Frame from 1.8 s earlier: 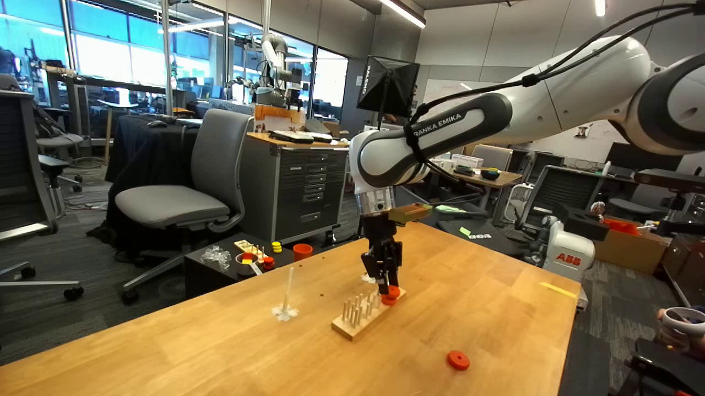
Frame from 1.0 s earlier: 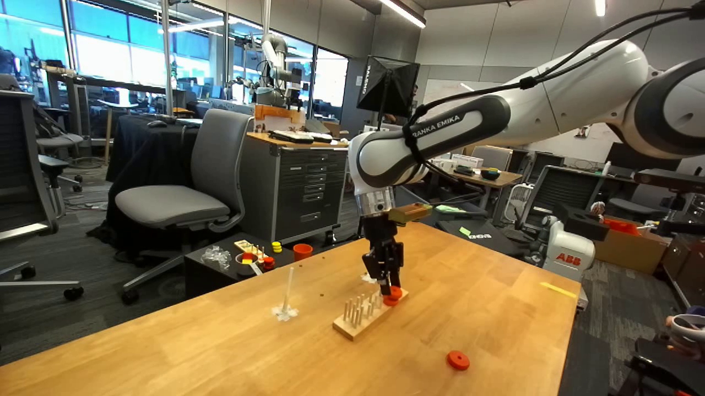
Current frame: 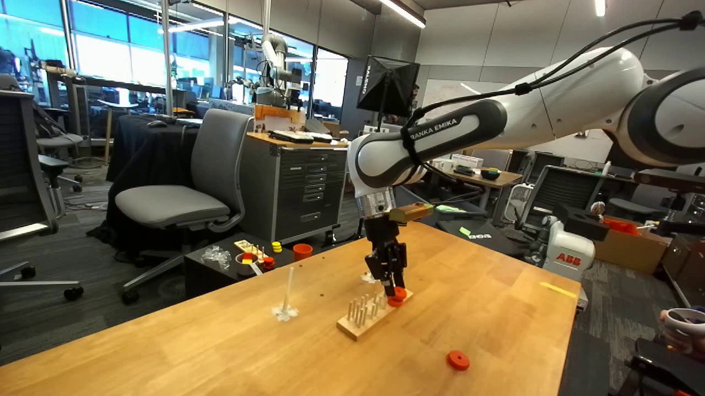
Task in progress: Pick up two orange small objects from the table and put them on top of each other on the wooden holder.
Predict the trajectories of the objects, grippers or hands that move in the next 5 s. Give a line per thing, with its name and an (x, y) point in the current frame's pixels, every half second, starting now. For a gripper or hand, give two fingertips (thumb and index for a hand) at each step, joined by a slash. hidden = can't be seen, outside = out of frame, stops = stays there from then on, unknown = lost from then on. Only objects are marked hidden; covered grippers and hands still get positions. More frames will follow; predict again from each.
human hand: (664, 312)/(661, 324) (659, 310)/(657, 322) (656, 304)/(653, 318) (655, 300)/(653, 316) (657, 300)/(654, 315) (658, 300)/(656, 315) (661, 304)/(659, 318) (664, 309)/(661, 322) (658, 311)/(656, 325) (652, 310)/(652, 325) (648, 309)/(648, 324)

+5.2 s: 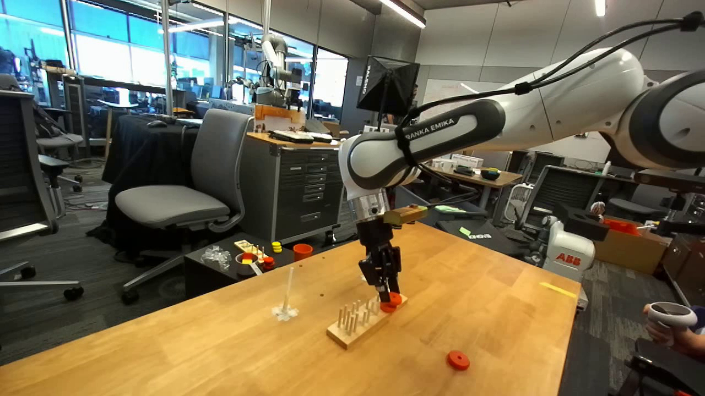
human hand: (647, 308)/(647, 323) (649, 300)/(647, 314) (650, 295)/(648, 309) (647, 295)/(645, 310) (645, 295)/(643, 310) (646, 289)/(643, 304) (650, 297)/(647, 313) (651, 305)/(650, 321) (647, 299)/(645, 315) (644, 293)/(641, 309) (640, 292)/(637, 308)

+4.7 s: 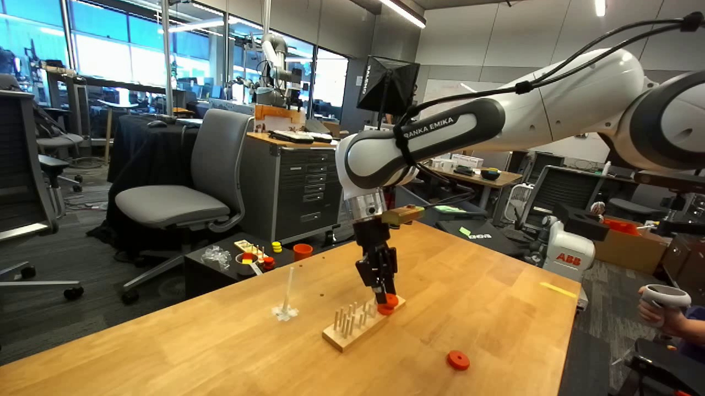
human hand: (642, 290)/(639, 306) (638, 294)/(636, 309) (638, 298)/(636, 314) (644, 307)/(642, 323) (643, 308)/(640, 323) (640, 310)/(639, 324) (644, 321)/(645, 332) (645, 313)/(644, 327) (667, 274)/(664, 288) (679, 259)/(674, 275) (671, 271)/(663, 288)
gripper: (391, 297)/(384, 303) (390, 293)/(382, 299) (389, 291)/(381, 298) (390, 297)/(383, 303) (391, 297)/(383, 304) (389, 299)/(381, 306) (389, 300)/(381, 307) (390, 299)/(382, 306) (389, 299)/(381, 306) (393, 293)/(389, 301) (401, 298)/(398, 307)

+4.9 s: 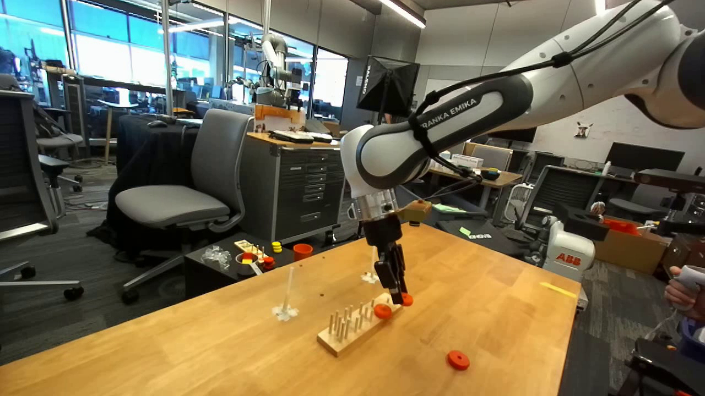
orange disc: (404, 298) (394, 308) (392, 306) (390, 303) (388, 300) (386, 301) (384, 301) (387, 304) (388, 304) (385, 302) (380, 301)
human hand: (674, 270)/(666, 287) (663, 274)/(654, 291) (655, 278)/(647, 295) (647, 282)/(640, 299) (642, 287)/(635, 305) (643, 296)/(638, 313) (646, 300)/(643, 316) (653, 303)/(650, 319) (645, 302)/(641, 318) (638, 299)/(634, 314) (636, 292)/(631, 309)
gripper: (403, 296)/(400, 304) (393, 304)/(389, 313) (390, 303)/(387, 312) (390, 300)/(386, 308) (387, 295)/(382, 304) (386, 296)/(380, 304) (385, 298)/(378, 307) (387, 300)/(381, 309) (389, 301)/(383, 309) (386, 299)/(379, 307) (381, 298)/(374, 306)

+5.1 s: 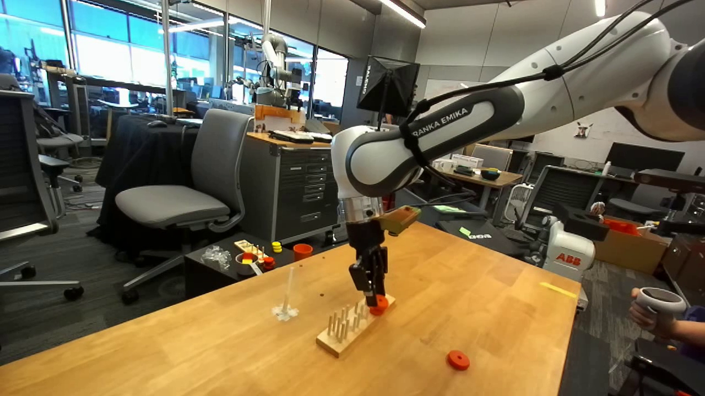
human hand: (636, 291)/(631, 308) (634, 298)/(629, 314) (633, 303)/(630, 319) (632, 309)/(631, 323) (628, 314)/(631, 327) (632, 318)/(635, 330) (635, 312)/(635, 326) (636, 304)/(635, 320) (634, 307)/(632, 322) (630, 311)/(629, 325) (627, 308)/(626, 323)

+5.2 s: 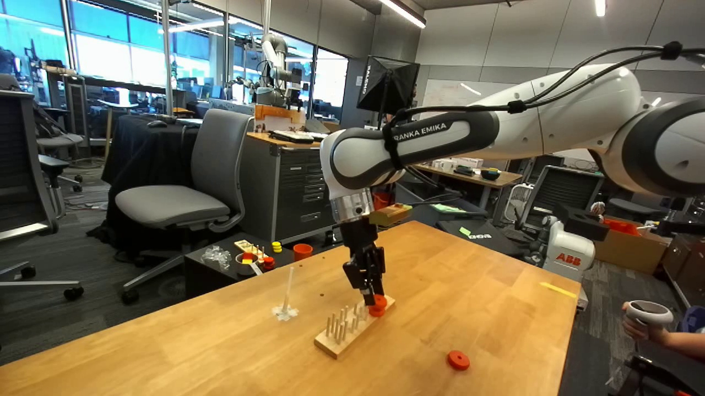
orange disc: (378, 300) (379, 300) (380, 300) (378, 302) (376, 303) (374, 305) (374, 304) (374, 304) (384, 307) (406, 314) (420, 319)
human hand: (626, 307)/(625, 322) (629, 312)/(629, 326) (632, 318)/(633, 330) (640, 315)/(640, 329) (648, 313)/(646, 328) (655, 310)/(652, 327) outside outside outside outside outside
gripper: (380, 298)/(372, 305) (381, 298)/(373, 306) (382, 297)/(374, 305) (381, 298)/(373, 305) (379, 300)/(371, 307) (377, 300)/(369, 309) (376, 300)/(370, 310) (376, 299)/(370, 310) (381, 301)/(377, 313) (403, 311)/(403, 324) (427, 317)/(430, 331)

